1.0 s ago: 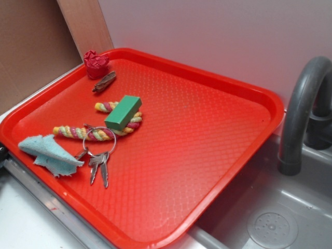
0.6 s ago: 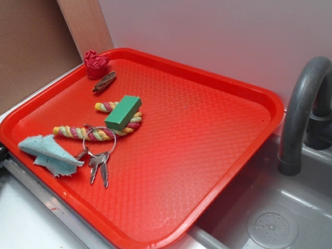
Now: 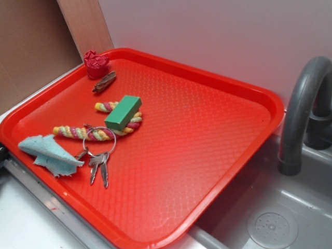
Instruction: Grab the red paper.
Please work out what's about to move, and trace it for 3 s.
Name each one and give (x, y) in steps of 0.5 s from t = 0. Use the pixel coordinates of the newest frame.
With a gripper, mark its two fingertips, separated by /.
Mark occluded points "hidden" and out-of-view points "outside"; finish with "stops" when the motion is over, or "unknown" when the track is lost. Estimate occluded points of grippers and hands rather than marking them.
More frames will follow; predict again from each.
crumpled red paper: (96, 65) (96, 65) (96, 65) (96, 65) (100, 62) (98, 56) (64, 20)
robot's right gripper: outside outside (13, 20)/outside (57, 52)/(81, 31) (79, 67)/(101, 50) (83, 65)/(103, 52) (40, 16)/(69, 2)

